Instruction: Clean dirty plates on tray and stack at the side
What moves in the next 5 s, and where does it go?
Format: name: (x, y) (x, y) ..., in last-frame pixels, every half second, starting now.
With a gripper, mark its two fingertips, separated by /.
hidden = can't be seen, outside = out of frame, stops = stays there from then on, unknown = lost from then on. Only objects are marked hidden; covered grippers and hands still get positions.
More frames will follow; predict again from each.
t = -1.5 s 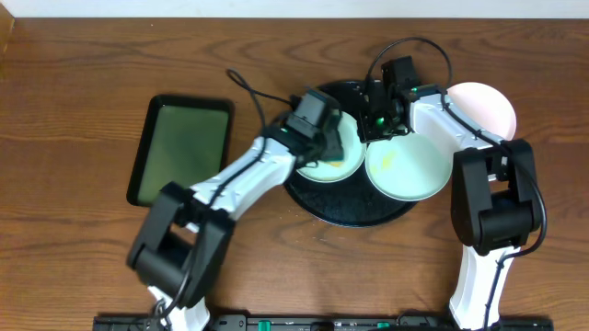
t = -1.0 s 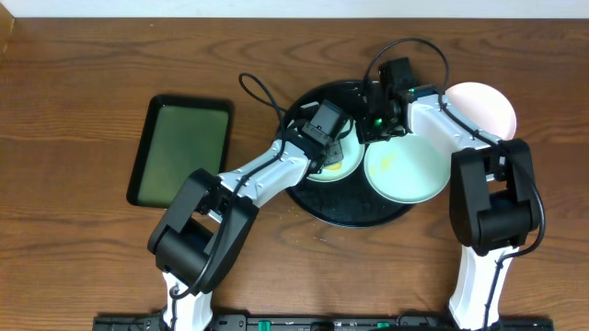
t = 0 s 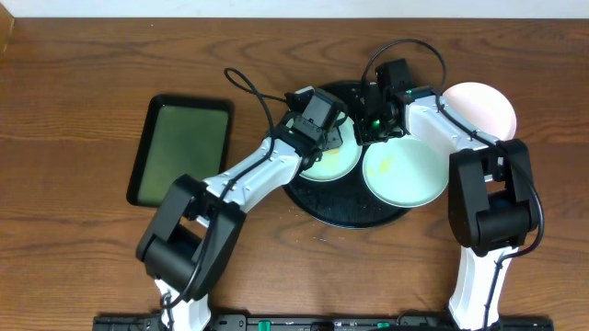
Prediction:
pale green plate: (328, 146) (327, 147) (327, 147) (326, 147) (326, 147) (326, 147) (326, 147) (325, 143) (323, 122) (327, 110) (333, 109)
green and yellow sponge: (326, 140) (322, 141) (319, 141) (318, 149) (315, 152) (317, 150) (320, 153) (296, 144) (244, 142) (205, 149) (187, 156)
robot's left gripper: (323, 131)/(325, 131) (303, 141)/(305, 141) (286, 130)/(288, 129) (320, 149)/(322, 148) (292, 152)/(294, 152) (317, 146)/(319, 146) (308, 151)/(310, 150) (284, 128)/(286, 128) (231, 126)/(234, 125) (186, 147)/(188, 146) (174, 153)/(177, 151)
robot's right gripper: (358, 136)/(358, 136) (357, 136)/(357, 136) (357, 136)/(357, 136) (357, 136)/(357, 136) (356, 137)/(356, 137) (356, 136)/(356, 136) (356, 137)/(356, 137) (354, 135)/(354, 135) (356, 106)/(356, 106) (348, 82)/(348, 82) (337, 81)/(337, 81)

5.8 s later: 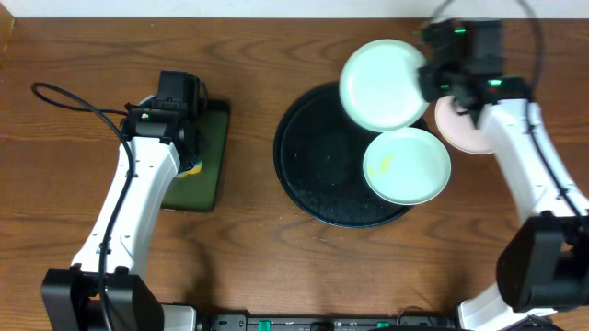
pale green plate: (384, 85) (482, 79) (476, 108) (475, 116) stops
pale mint plate: (407, 165) (407, 165) (407, 165) (407, 165) (407, 165) (407, 165) (407, 165) (397, 159) (372, 142) (347, 125) (341, 147)
robot's left gripper: (174, 153)/(176, 151) (174, 153)/(176, 151) (174, 152)/(177, 151) (174, 152)/(177, 151) (174, 152)/(177, 151) (175, 151)/(177, 150) (174, 151)/(177, 150) (174, 151)/(177, 150) (174, 151)/(177, 150) (175, 150)/(177, 149) (183, 142)/(185, 141)
robot's right gripper: (424, 67)/(424, 67) (526, 89)/(526, 89) (509, 114)/(520, 121) (501, 103)/(535, 123) (452, 135)/(493, 159) (426, 156)/(459, 174) (433, 171)/(461, 187) (441, 187)/(444, 189) (431, 163)/(431, 163) (387, 132)/(387, 132) (380, 154)/(380, 154)

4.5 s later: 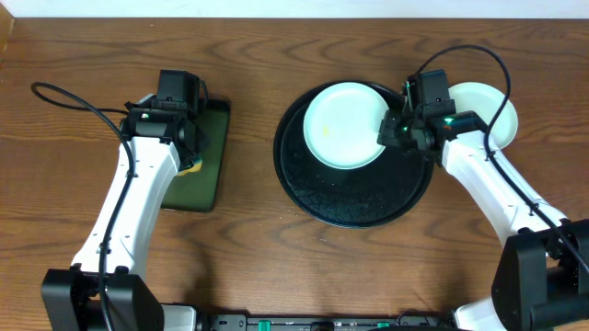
pale mint plate: (347, 125) (341, 147) (339, 150) stops
green and yellow sponge: (187, 155) (193, 147) (192, 149) (190, 153) (189, 153) (186, 147) (189, 135) (217, 133) (251, 136) (299, 147) (341, 158)
robot's left gripper: (175, 150)/(177, 149) (183, 142)/(185, 141) (184, 147)/(186, 146) (178, 146)/(189, 136) (172, 156)/(193, 140) (178, 147)/(182, 144) (175, 139)/(179, 137) (195, 115)/(199, 113) (250, 123)/(255, 121) (303, 136)/(307, 136) (354, 151)/(357, 150)
robot's right gripper: (387, 132)/(387, 132) (380, 154)/(380, 154) (377, 157)/(377, 157) (377, 157)/(377, 157) (377, 157)/(377, 157) (377, 157)/(377, 157) (380, 155)/(380, 155) (365, 161)/(377, 164) (375, 156)/(382, 158) stops

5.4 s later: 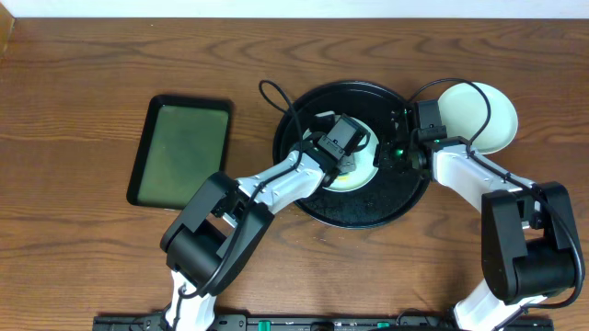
green and yellow sponge: (340, 163) (341, 162) (342, 161) (342, 162) (342, 161) (343, 162) (344, 163) (339, 159) (344, 147) (345, 151) (318, 146)
robot's left gripper: (333, 157)/(337, 156) (335, 144)/(343, 143) (335, 154)/(350, 152) (335, 148)/(353, 146) (335, 148)/(346, 147) (336, 151)/(342, 151) (343, 151)/(345, 150) (312, 150)/(315, 150) (334, 133)/(336, 132) (344, 144)/(346, 143) (300, 133)/(303, 133)

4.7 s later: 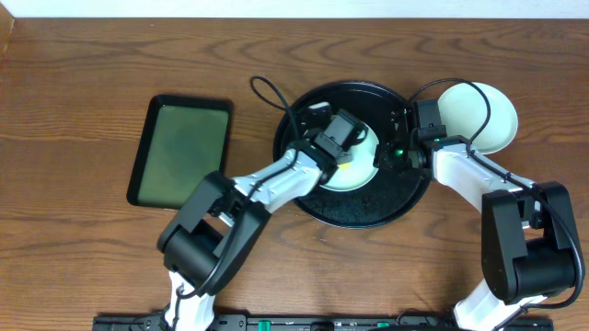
pale mint plate: (340, 154) (341, 157) (363, 120) (369, 108) (377, 94) (368, 113) (407, 116) (471, 100) (472, 105) (474, 111) (476, 116)
green and yellow sponge: (340, 153) (299, 140) (212, 134) (198, 153) (190, 160) stops
robot's left gripper: (326, 144)/(328, 143) (277, 119)/(279, 118) (189, 123)/(191, 122) (176, 140)/(178, 138) (167, 155)/(187, 142) (143, 141)/(173, 117) (144, 153)/(175, 129) stops
robot's right gripper: (379, 159)/(379, 159) (379, 161)/(379, 161) (406, 114)/(406, 114) (405, 93)/(405, 93) (408, 80)/(408, 80) (375, 78)/(375, 78) (413, 90)/(413, 90) (524, 118)/(524, 118) (503, 121)/(520, 139) (487, 118)/(523, 149) (409, 143)/(445, 161)

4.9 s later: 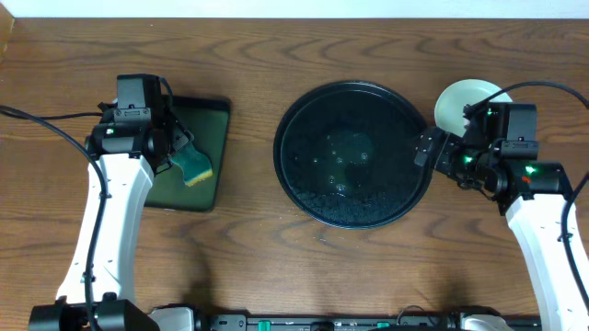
robot's left gripper: (144, 156)/(175, 133) (144, 156)/(175, 133) (144, 156)/(175, 133) (144, 156)/(175, 133) (144, 157)/(175, 133) (144, 157)/(175, 133) (144, 157)/(175, 133) (139, 157)/(171, 134) (126, 176)/(164, 157) (141, 195)/(180, 183) (150, 189)/(189, 181)
robot's right gripper: (410, 143)/(447, 161) (409, 152)/(446, 170) (403, 166)/(443, 164) (403, 198)/(445, 188) (420, 196)/(469, 184) (435, 190)/(487, 186) stops

